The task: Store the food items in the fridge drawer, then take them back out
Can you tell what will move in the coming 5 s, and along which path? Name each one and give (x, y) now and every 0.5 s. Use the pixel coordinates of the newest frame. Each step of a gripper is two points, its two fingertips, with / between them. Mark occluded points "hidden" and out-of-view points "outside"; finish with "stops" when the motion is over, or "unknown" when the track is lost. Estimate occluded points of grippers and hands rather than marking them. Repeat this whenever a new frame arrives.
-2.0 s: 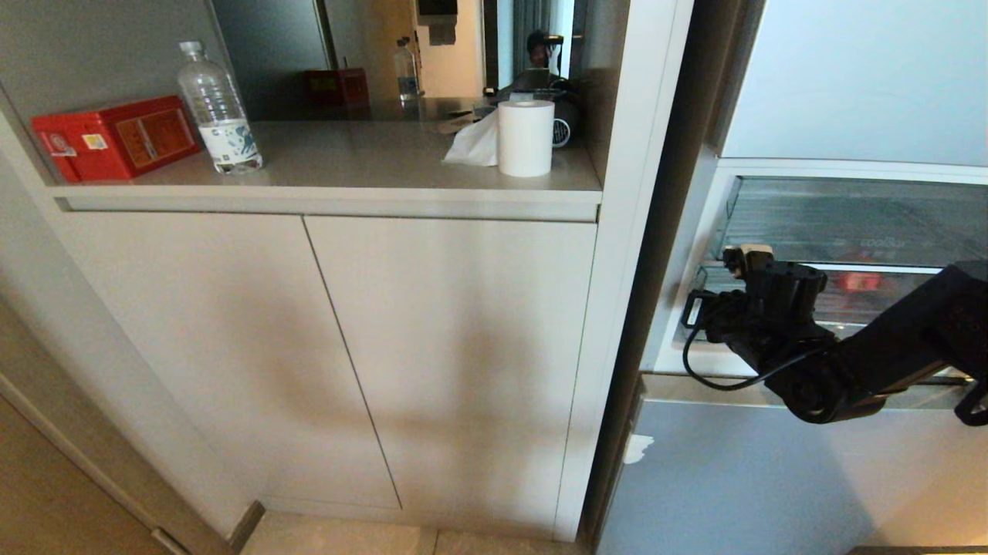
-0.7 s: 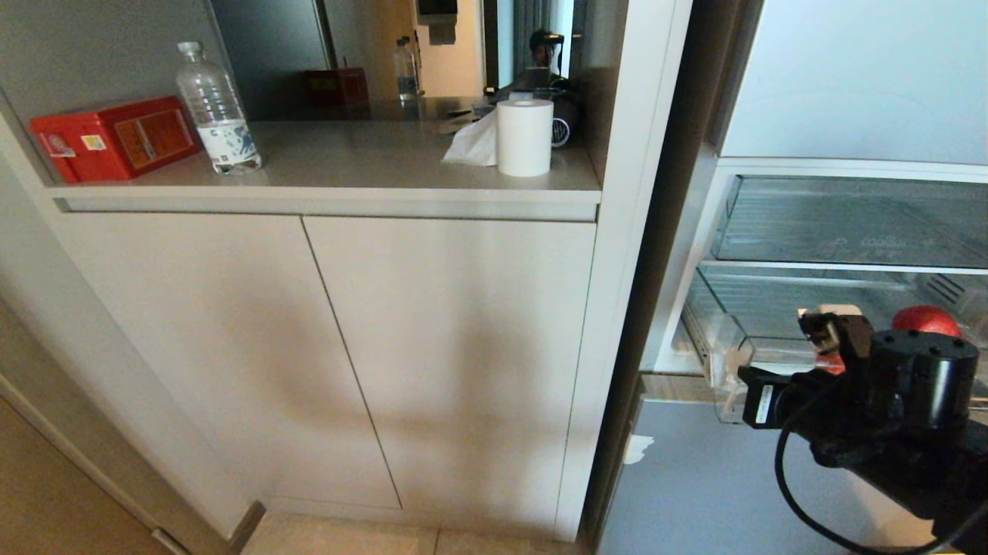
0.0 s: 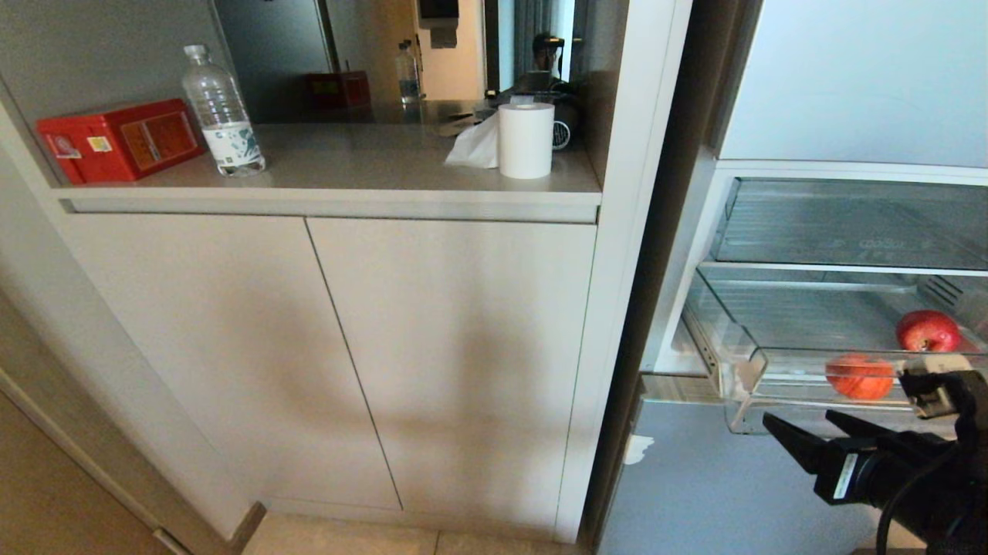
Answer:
clear plastic fridge drawer: (864, 356) (864, 356) (868, 364) (872, 372) (877, 382) stops
orange fruit: (860, 376) (860, 376) (871, 388) (883, 400) (897, 415) stops
red apple: (928, 333) (928, 333) (939, 344) (951, 357) (966, 369) (964, 366) (967, 370) stops
robot's right gripper: (761, 402)/(826, 400) (814, 294)/(909, 304) (776, 299)/(866, 306) (778, 335)/(865, 342) (820, 330)/(917, 342) (849, 308)/(944, 320) (855, 338)/(945, 348) (841, 367)/(927, 375) (825, 385)/(910, 391) (822, 383)/(907, 388) (833, 386)/(921, 389)

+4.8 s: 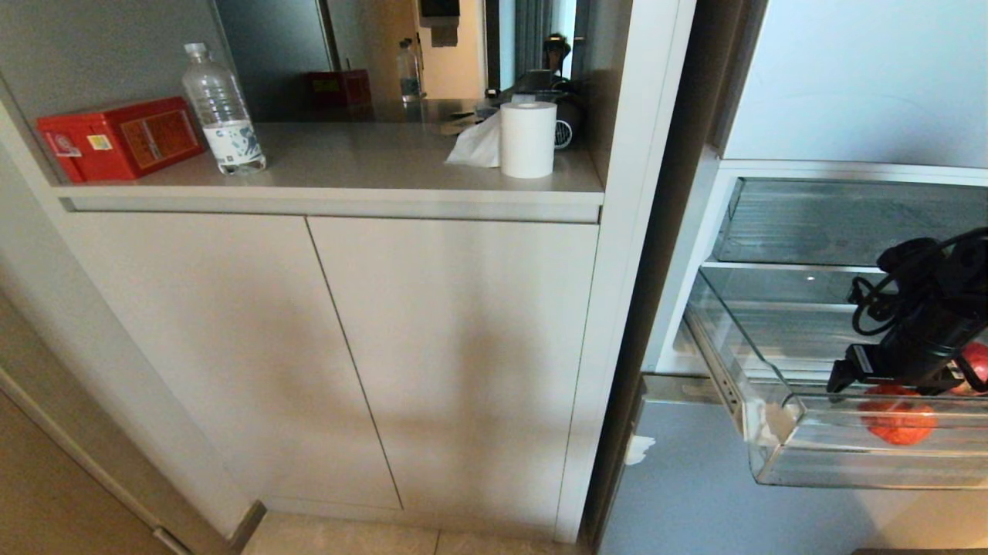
orange fruit: (897, 415) (897, 415) (897, 413) (888, 391) (872, 352) (881, 315) (916, 320) hidden hidden hidden hidden
robot's right gripper: (825, 382)/(911, 387) (839, 392)/(927, 394) (850, 399)/(907, 401) (842, 369)/(898, 372) (822, 331)/(876, 337) (834, 286)/(888, 294) (875, 286)/(936, 295) (931, 272)/outside outside outside (979, 553)/outside

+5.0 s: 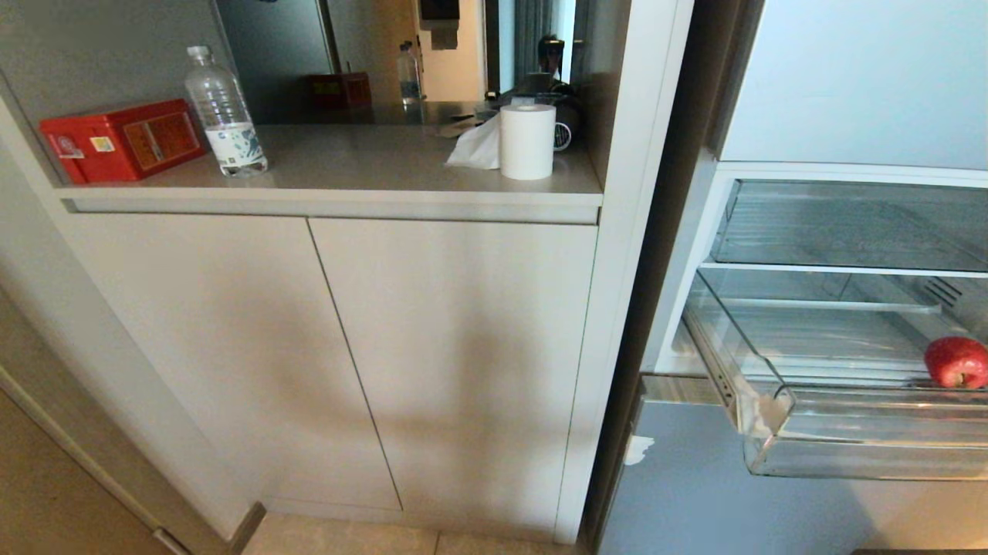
clear plastic fridge drawer: (874, 378) (868, 375) (767, 340) (618, 312) (545, 311) stops
red apple: (957, 362) (950, 360) (834, 320) (674, 282) (604, 271) stops
robot's right gripper: (979, 553)/outside outside outside outside outside outside outside stops

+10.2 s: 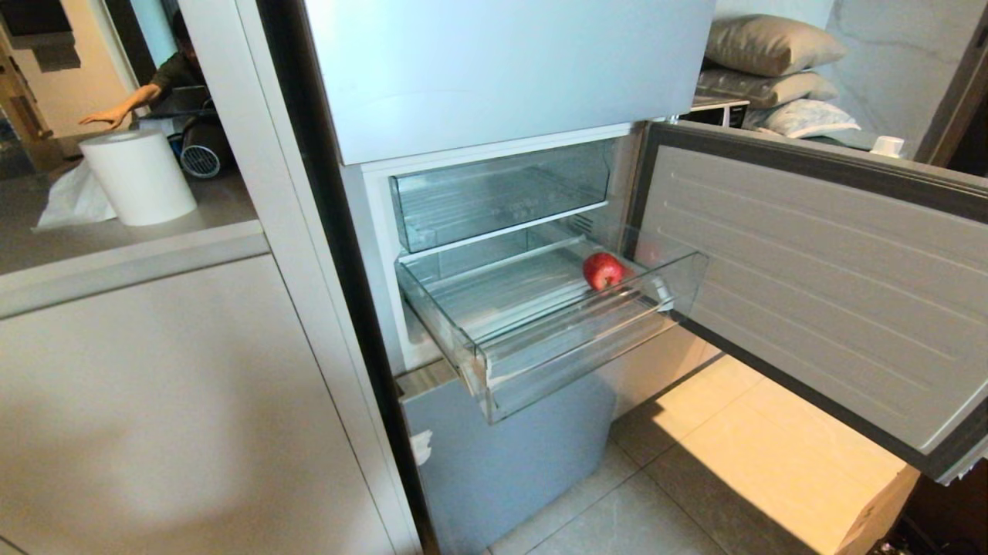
clear plastic fridge drawer: (545, 311) (551, 311) (642, 307) (710, 320) (750, 328) (750, 328) (750, 328) (750, 328) (750, 330) (767, 354) (790, 385)
red apple: (604, 271) (609, 272) (698, 277) (768, 294) (810, 304) (810, 304) (810, 304) (810, 304) (810, 305) (830, 324) (856, 346)

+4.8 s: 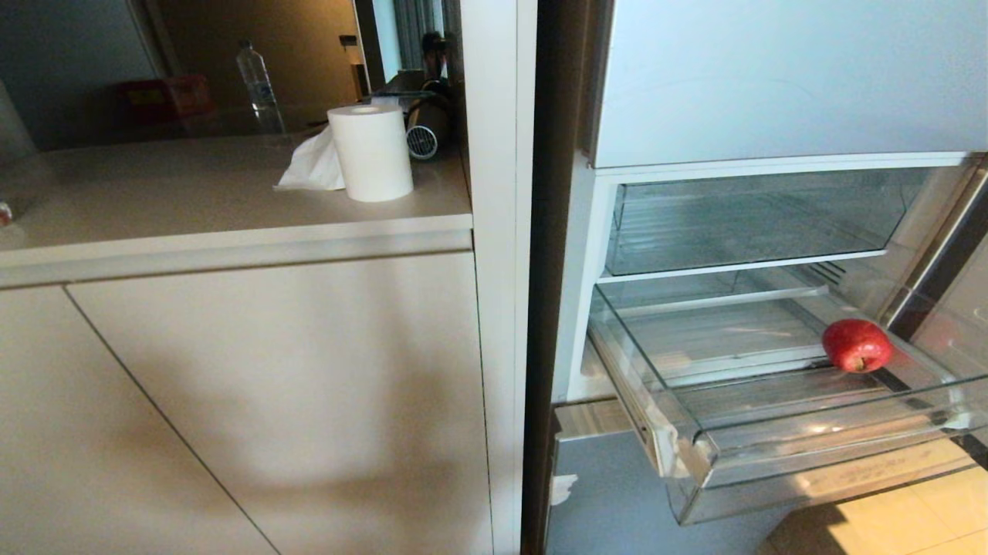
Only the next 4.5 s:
red apple: (855, 345) (858, 346) (860, 347) (860, 347) (860, 347) (860, 347) (861, 347) (863, 348) (863, 343) (877, 330)
robot's right gripper: outside outside outside outside (922, 319)/(925, 319) (856, 311)/(910, 316) (827, 315)/(902, 323) (821, 328)/(904, 337) (827, 332)/(885, 339) (838, 312)/(901, 318)

